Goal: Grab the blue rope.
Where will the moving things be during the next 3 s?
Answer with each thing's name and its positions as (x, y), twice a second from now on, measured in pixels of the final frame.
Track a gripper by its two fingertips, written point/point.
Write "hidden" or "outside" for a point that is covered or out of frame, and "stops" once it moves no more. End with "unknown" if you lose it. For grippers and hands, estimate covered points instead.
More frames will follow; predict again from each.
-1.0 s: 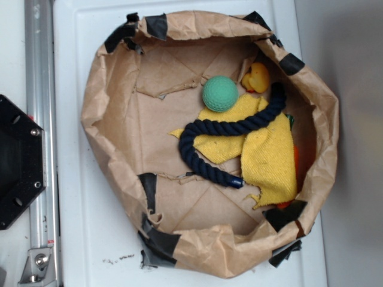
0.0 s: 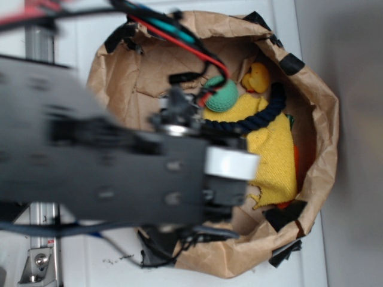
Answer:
dark blue rope: (227, 132) hidden (227, 132) (230, 132) (217, 124) (205, 125) (197, 126)
black robot gripper: (181, 136)/(177, 199) (223, 108)/(221, 164) (232, 102)/(230, 149) (237, 116)/(235, 139) (226, 109)/(224, 127) (214, 109)/(212, 128) (207, 109)/(205, 128)

